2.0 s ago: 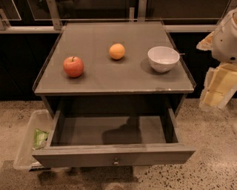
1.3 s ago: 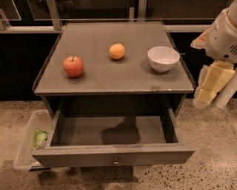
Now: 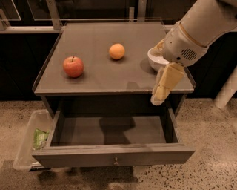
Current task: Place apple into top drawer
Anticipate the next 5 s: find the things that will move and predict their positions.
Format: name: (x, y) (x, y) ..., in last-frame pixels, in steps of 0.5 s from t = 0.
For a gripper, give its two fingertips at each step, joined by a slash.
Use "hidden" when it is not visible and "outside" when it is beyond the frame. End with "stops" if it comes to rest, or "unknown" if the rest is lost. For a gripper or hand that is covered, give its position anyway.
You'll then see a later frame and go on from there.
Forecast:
robot gripper: (156, 103)/(150, 53) (136, 91)/(131, 44) (114, 81)/(108, 35) (113, 80)/(107, 35) (105, 77)/(100, 35) (92, 76)/(86, 37) (81, 77)/(74, 42) (74, 79)/(66, 46) (71, 78)/(64, 52) (68, 78)/(62, 58) (66, 78)/(61, 61)

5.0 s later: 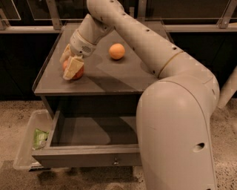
red apple: (73, 69) (76, 68) (82, 66) (98, 70) (103, 86) (103, 106) (101, 118) (105, 122) (108, 125) (110, 129) (110, 134)
robot gripper: (66, 78)/(61, 61) (68, 76)/(64, 61) (74, 74)/(70, 58) (85, 77)/(86, 59) (88, 93)/(93, 74) (88, 111)/(94, 92) (87, 123)/(94, 105) (91, 126)/(99, 109) (94, 129)/(103, 112) (96, 132)/(106, 116) (97, 137)/(107, 121)

